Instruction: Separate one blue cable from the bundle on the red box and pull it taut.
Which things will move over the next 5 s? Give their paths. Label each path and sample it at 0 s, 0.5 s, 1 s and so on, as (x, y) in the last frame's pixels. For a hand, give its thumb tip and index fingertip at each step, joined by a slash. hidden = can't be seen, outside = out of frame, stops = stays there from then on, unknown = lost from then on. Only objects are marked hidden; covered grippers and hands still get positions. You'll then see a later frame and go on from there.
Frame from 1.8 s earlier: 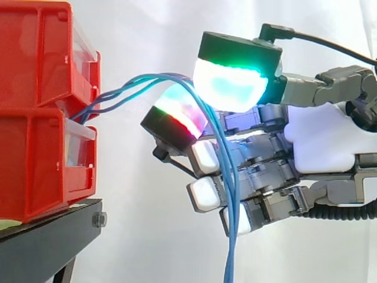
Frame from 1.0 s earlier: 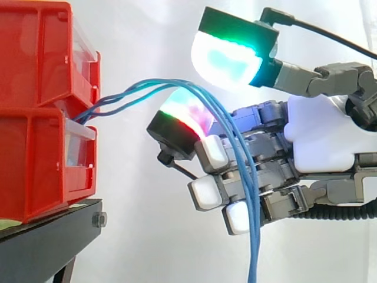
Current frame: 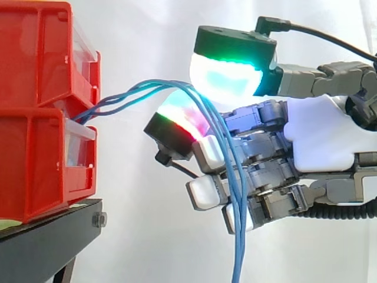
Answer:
blue cable bundle: (209, 108) (207, 106) (212, 103) (220, 101) (226, 111) (224, 113) (228, 119) (232, 126) (237, 133) (246, 127) (256, 120)
five-fingered robot hand: (207, 89)/(193, 97) (208, 88)/(190, 94) (211, 83)/(190, 90) (208, 73)/(195, 88) (211, 84)/(202, 101) (220, 96)/(209, 107) (228, 105)/(215, 114) (235, 114)/(220, 122) (242, 122)/(224, 131) (244, 101)/(224, 125) (247, 81)/(224, 120)

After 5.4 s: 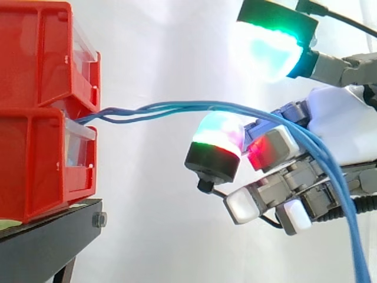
blue cable bundle: (263, 116) (243, 105) (244, 102) (246, 101) (249, 101) (252, 100) (248, 102) (242, 103) (244, 101) (245, 99) (255, 95)
five-fingered robot hand: (249, 64)/(223, 116) (252, 68)/(220, 99) (248, 74)/(221, 94) (247, 76)/(222, 93) (246, 78)/(223, 93) (245, 80)/(224, 92) (247, 87)/(223, 93) (250, 94)/(222, 94) (251, 92)/(225, 91) (245, 89)/(224, 89) (239, 76)/(229, 86)

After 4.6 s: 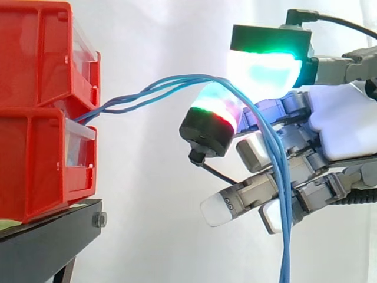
blue cable bundle: (245, 99) (258, 94) (253, 97) (245, 98) (259, 99) (267, 93) (267, 90) (266, 87) (260, 84) (258, 85) (255, 86)
five-fingered robot hand: (243, 88)/(223, 88) (237, 73)/(230, 85) (247, 80)/(229, 86) (261, 98)/(224, 88) (243, 57)/(233, 91) (260, 74)/(241, 85) (257, 70)/(239, 80) (255, 65)/(237, 75) (257, 67)/(238, 77) (255, 70)/(237, 79) (252, 72)/(236, 80)

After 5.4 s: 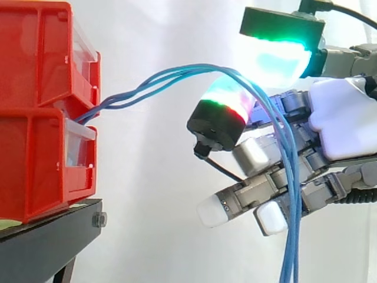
blue cable bundle: (253, 87) (252, 81) (259, 84) (259, 85) (259, 85) (265, 88) (264, 87) (259, 89) (255, 84) (263, 84) (264, 84)
five-fingered robot hand: (250, 74)/(235, 81) (282, 119)/(234, 71) (259, 58)/(235, 75) (256, 58)/(236, 76) (254, 58)/(236, 76) (239, 57)/(240, 80) (242, 58)/(242, 82) (247, 67)/(241, 81) (276, 100)/(242, 74) (257, 67)/(244, 74) (247, 55)/(246, 74)

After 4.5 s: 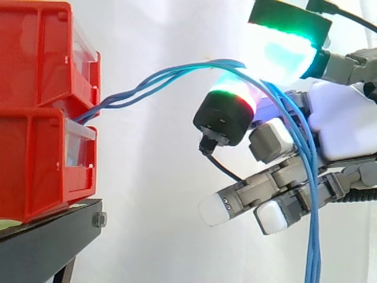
five-fingered robot hand: (257, 67)/(244, 74) (247, 55)/(246, 74) (241, 60)/(246, 75) (248, 63)/(244, 76) (264, 74)/(243, 75) (244, 54)/(245, 75) (238, 52)/(246, 77) (245, 59)/(243, 77) (254, 66)/(240, 76) (262, 75)/(238, 75) (243, 58)/(238, 78)

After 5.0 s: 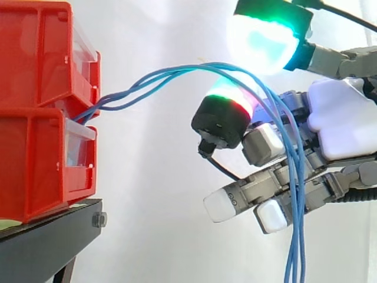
blue cable bundle: (256, 86) (256, 89) (252, 89) (253, 87) (257, 85) (256, 87) (261, 89) (263, 90) (256, 90) (252, 87) (254, 84)
five-fingered robot hand: (243, 58)/(238, 78) (243, 65)/(237, 79) (246, 68)/(235, 79) (252, 69)/(233, 76) (258, 69)/(233, 72) (250, 62)/(235, 75) (241, 62)/(237, 76) (237, 66)/(238, 77) (248, 70)/(237, 78) (263, 83)/(237, 74) (265, 86)/(236, 69)

